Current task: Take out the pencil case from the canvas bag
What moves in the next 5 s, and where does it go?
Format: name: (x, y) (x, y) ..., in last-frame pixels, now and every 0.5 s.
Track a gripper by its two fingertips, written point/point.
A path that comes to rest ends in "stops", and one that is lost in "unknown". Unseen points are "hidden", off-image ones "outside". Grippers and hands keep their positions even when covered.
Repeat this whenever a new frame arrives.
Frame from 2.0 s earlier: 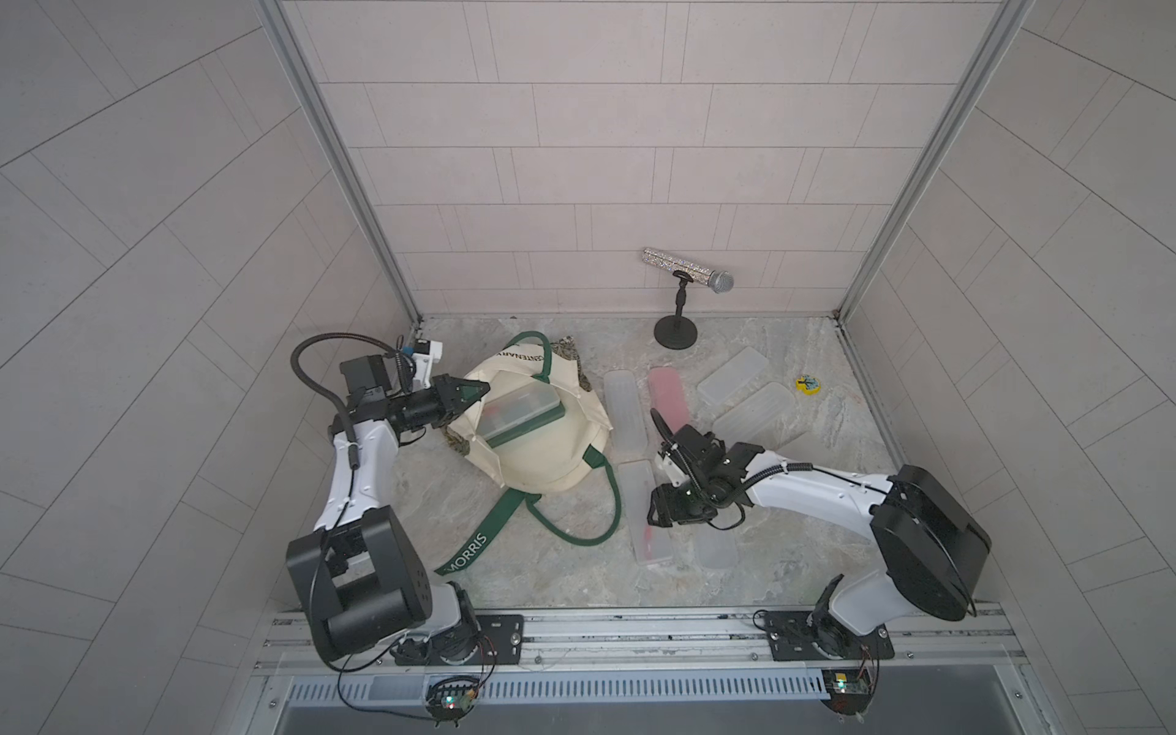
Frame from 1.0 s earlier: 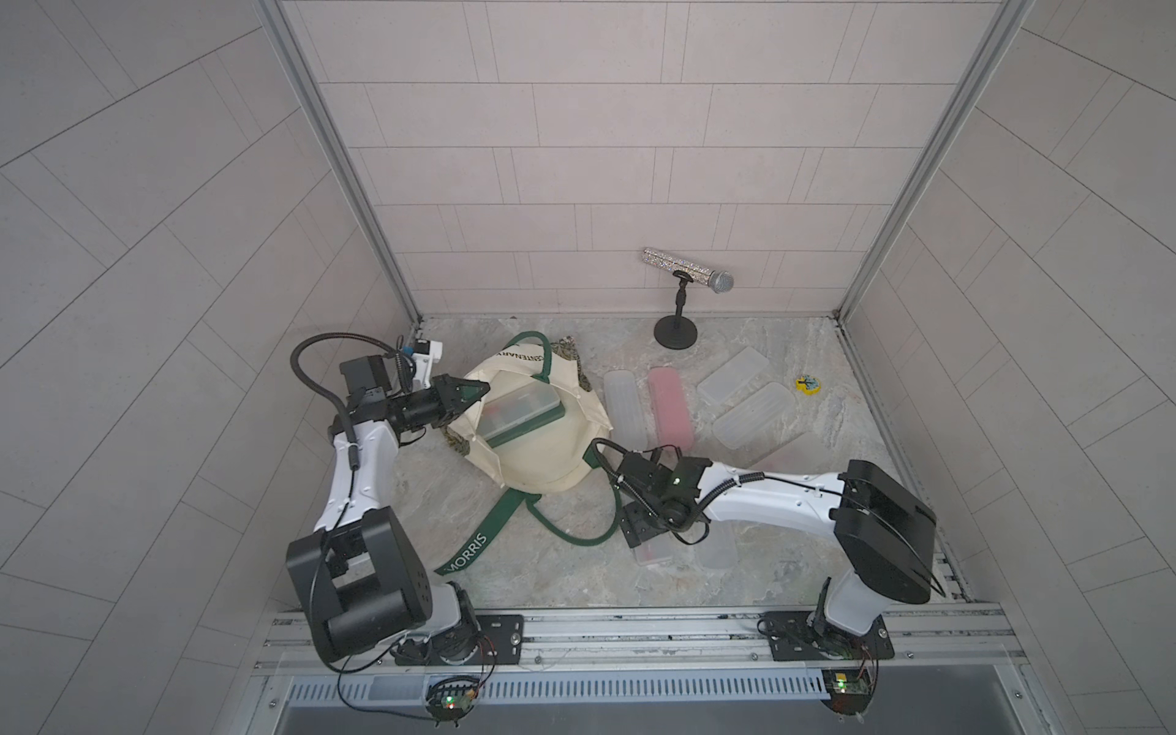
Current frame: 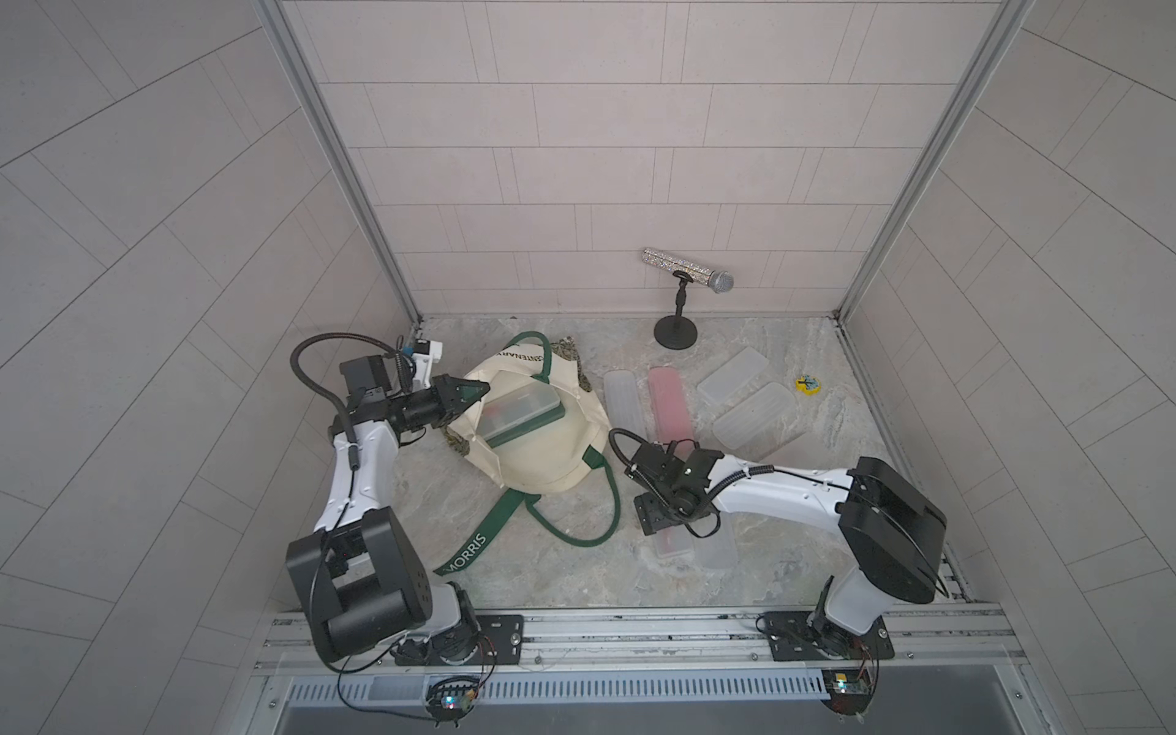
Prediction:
right gripper: (638, 513)/(647, 535) (628, 494)/(638, 518) (596, 490)/(612, 519) (563, 485)/(585, 520) (536, 476)/(558, 513) (514, 462)/(529, 501) (511, 458)/(521, 487) (504, 450)/(509, 473) (505, 431)/(507, 451) stops

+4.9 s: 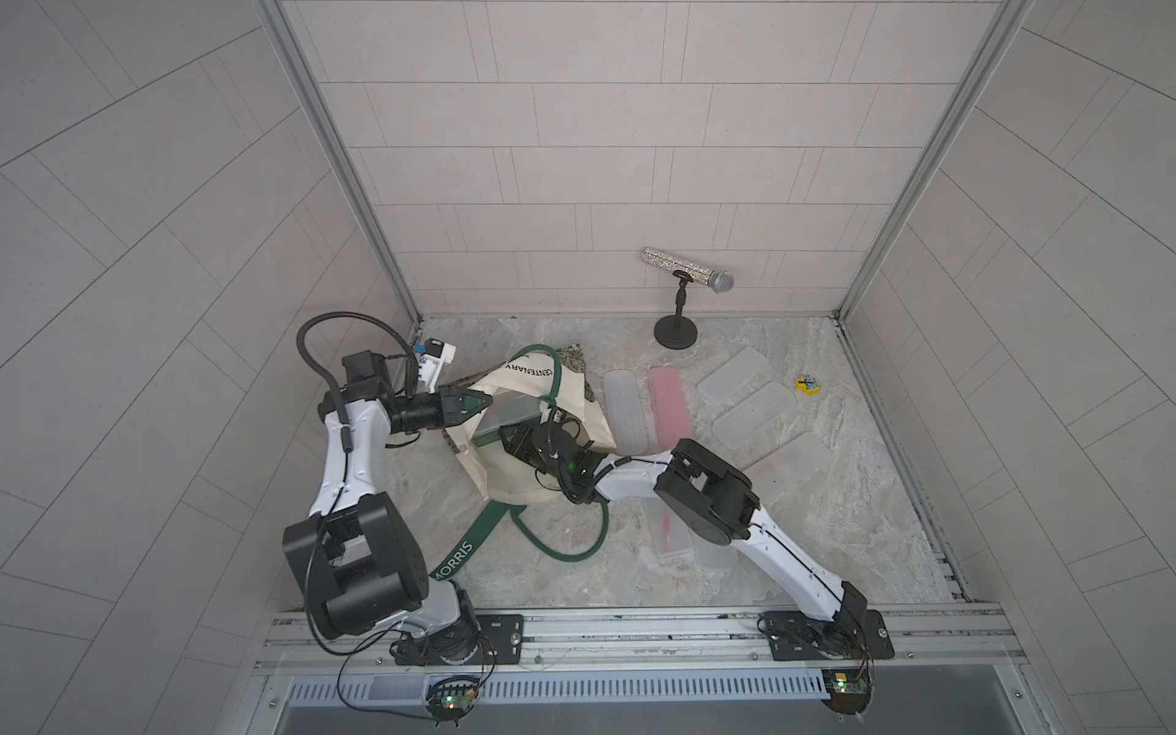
right gripper: (500, 428)/(505, 450) (503, 436)/(510, 456) (503, 436)/(511, 457) (503, 433)/(510, 454) (503, 430)/(509, 452) (502, 430)/(508, 452) (495, 429)/(498, 451) (494, 418)/(491, 441) (504, 404)/(496, 428) (509, 400)/(508, 422) (515, 396)/(520, 417)

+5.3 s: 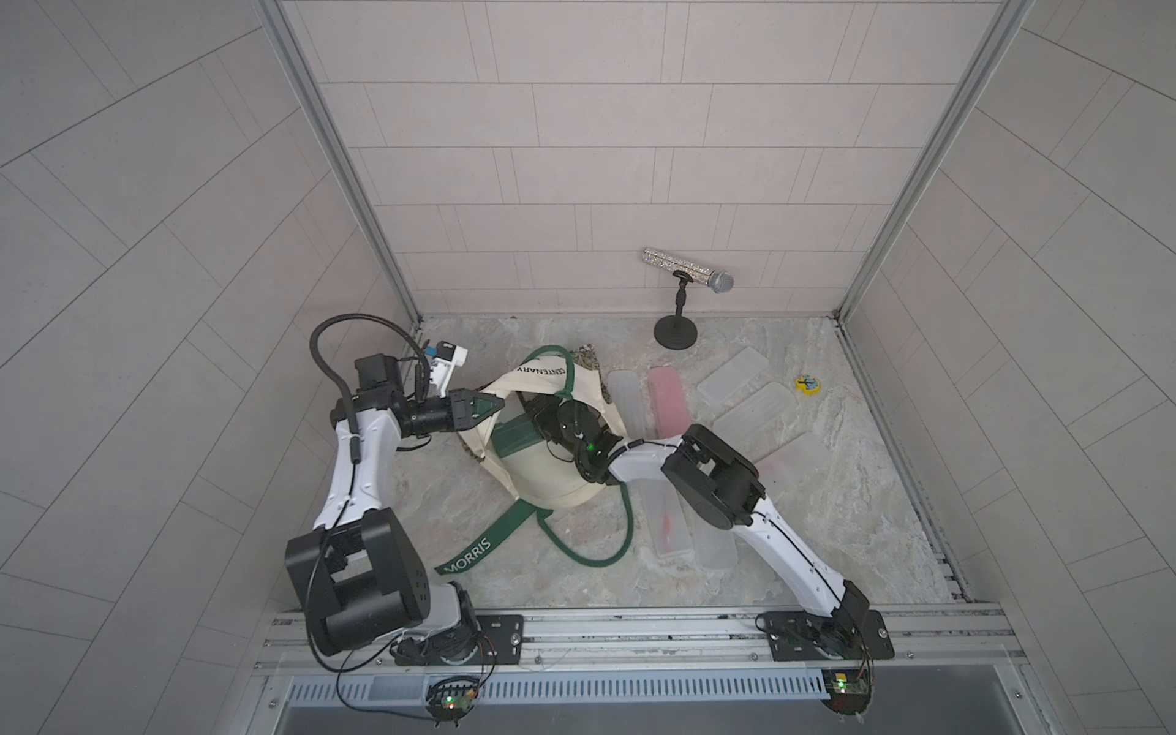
cream canvas bag with green handles: (544, 434) (550, 430) (552, 426) (551, 423) (545, 425) (537, 425) (527, 419) (526, 417) (506, 397) (486, 377) (461, 358)
frosted translucent pencil case: (527, 415) (533, 420) (542, 426) (550, 430) (556, 435) (565, 438) (579, 434) (605, 419) (603, 413) (601, 406) (597, 399)
dark green pencil case: (529, 430) (534, 432) (537, 429) (533, 430) (527, 438) (528, 437) (527, 426) (529, 424) (507, 404) (484, 383) (459, 362)
left gripper: (505, 399)/(503, 404) (506, 395)/(505, 401) (503, 390)/(501, 396) (500, 387)/(498, 392) (496, 386)/(494, 391) (492, 385)/(490, 390) (487, 384)/(487, 390) (487, 384)/(485, 390) (461, 365)/(460, 371) (434, 347)/(435, 352) (404, 331)/(406, 336)
right gripper: (518, 393)/(527, 413) (526, 399)/(534, 412) (531, 414)/(536, 422) (533, 430)/(536, 437) (534, 446)/(536, 454) (543, 457)/(545, 464) (557, 452)/(560, 459) (584, 434)/(588, 441) (583, 427)/(589, 437) (582, 420)/(589, 432) (577, 413)/(588, 426)

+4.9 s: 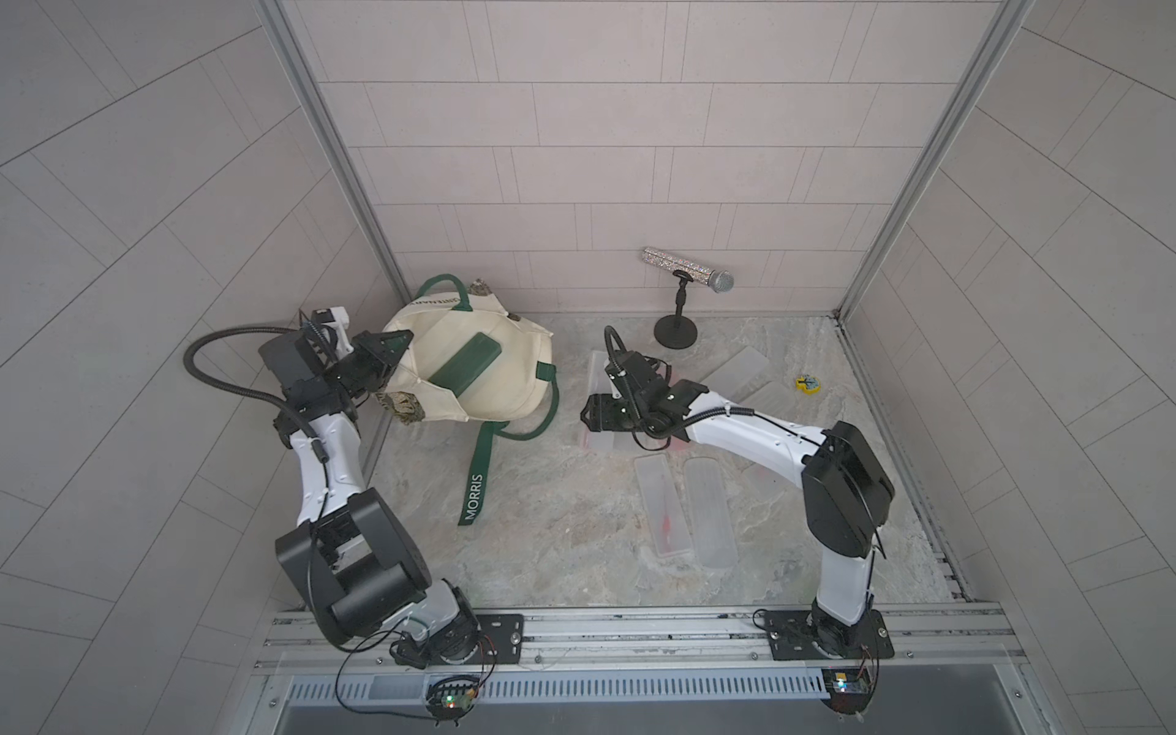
cream canvas bag with green handles: (469, 360) (455, 352) (448, 345) (453, 356) (458, 367) (474, 381) (479, 386) (480, 386) (495, 386) (511, 392) (527, 406)
dark green pencil case: (465, 366) (454, 355) (448, 347) (452, 358) (458, 371) (470, 387) (476, 393) (475, 392) (491, 389) (514, 394) (527, 409)
left gripper: (412, 331)/(413, 336) (396, 320)/(398, 325) (386, 307)/(389, 312) (394, 317)/(397, 323) (404, 329)/(406, 334) (424, 345)/(425, 351) (426, 350)/(427, 355) (428, 346)/(429, 351) (450, 341)/(451, 347) (477, 344)/(477, 349) (490, 359)/(489, 364)
right gripper: (581, 413)/(590, 428) (572, 405)/(579, 418) (566, 395)/(568, 408) (568, 388)/(570, 404) (573, 382)/(573, 402) (571, 377)/(570, 400) (570, 370)/(575, 391) (583, 372)/(594, 393) (562, 382)/(575, 413) (526, 413)/(543, 450) (512, 440)/(529, 477)

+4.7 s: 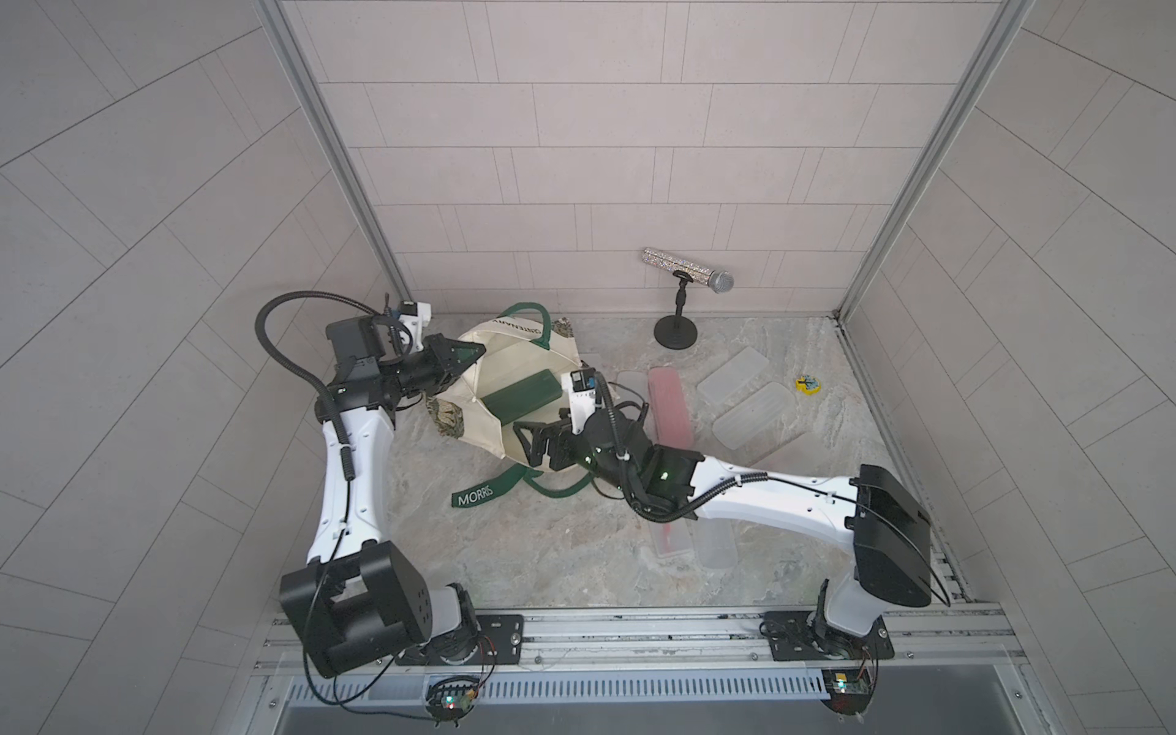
cream canvas bag with green handles: (514, 395) (533, 412) (546, 432) (548, 441) (548, 444) (550, 447) (550, 445) stops
dark green pencil case: (522, 397) (529, 415) (542, 430) (540, 435) (540, 433) (544, 431) (547, 426) (546, 422) (540, 424) (531, 428) (522, 433)
left gripper: (485, 345)/(485, 351) (493, 366)/(491, 371) (502, 393)/(500, 399) (507, 410)/(505, 415) stops
right gripper: (514, 426)/(533, 465) (511, 447)/(527, 483) (513, 454)/(509, 485) (516, 435)/(509, 459) (514, 418)/(506, 443) (520, 413)/(513, 438) (530, 414)/(524, 431) (535, 417)/(531, 430) (530, 422)/(529, 436) (522, 428)/(522, 442) (514, 434)/(516, 449)

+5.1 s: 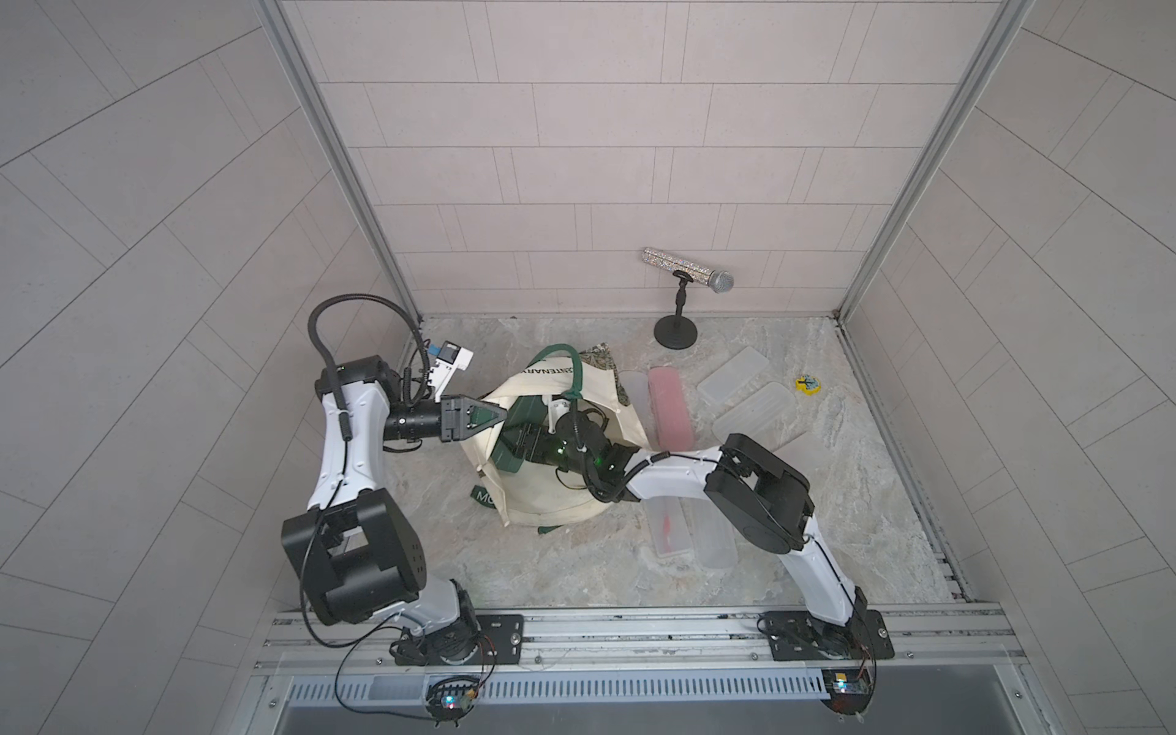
cream canvas bag with green handles: (553, 437) (541, 426) (530, 414) (518, 399) (509, 382) (500, 371) (496, 348) (493, 344) (491, 338) (489, 332) (490, 328)
dark green pencil case: (520, 434) (518, 429) (517, 425) (527, 422) (552, 410) (582, 414) (603, 440) (603, 472) (598, 488) (590, 492) (588, 492)
left gripper: (507, 412)/(505, 417) (501, 394)/(499, 400) (494, 377)/(492, 382) (485, 361)/(484, 366) (476, 347)/(476, 352) (465, 335)/(465, 340) (455, 314)/(457, 319) (452, 310)/(453, 316) (448, 305)/(450, 311) (445, 299)/(445, 304) (443, 295)/(445, 300)
right gripper: (513, 435)/(514, 450) (503, 438)/(507, 450) (494, 441)/(499, 450) (505, 438)/(510, 448) (528, 425)/(534, 434) (556, 431)/(562, 441) (583, 456)/(588, 468) (584, 486)/(589, 500) (580, 499)/(586, 513) (573, 500)/(578, 514) (570, 478)/(584, 492)

